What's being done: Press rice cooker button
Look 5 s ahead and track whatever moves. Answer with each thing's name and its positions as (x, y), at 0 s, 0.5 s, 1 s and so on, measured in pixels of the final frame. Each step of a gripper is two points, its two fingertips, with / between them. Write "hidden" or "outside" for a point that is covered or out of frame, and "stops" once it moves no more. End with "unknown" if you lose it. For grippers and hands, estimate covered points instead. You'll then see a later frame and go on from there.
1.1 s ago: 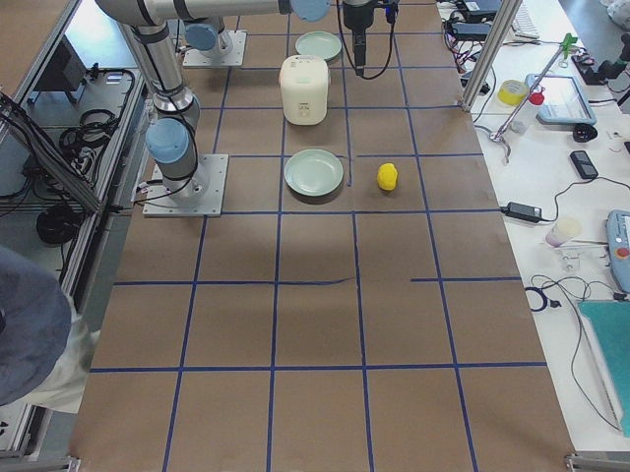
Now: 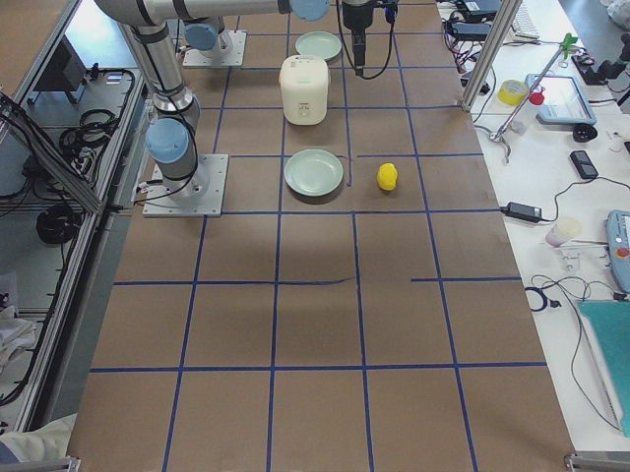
black robot gripper: (359, 76)/(359, 74) (359, 75)/(359, 73) (358, 74)/(358, 72) (354, 71)/(354, 69) (345, 68)/(345, 66) (332, 67)/(332, 65) (317, 74)/(317, 72) (308, 78)/(308, 76) stops

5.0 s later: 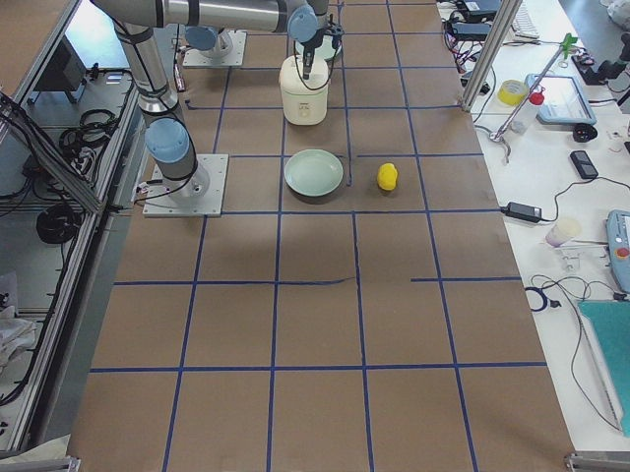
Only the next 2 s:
cream rice cooker: (304, 89) (304, 87) (304, 82) (304, 77) (304, 73)
black robot gripper: (306, 80)/(306, 78) (323, 71)/(323, 69) (338, 73)/(338, 71) (353, 75)/(353, 73) (365, 78)/(365, 76)

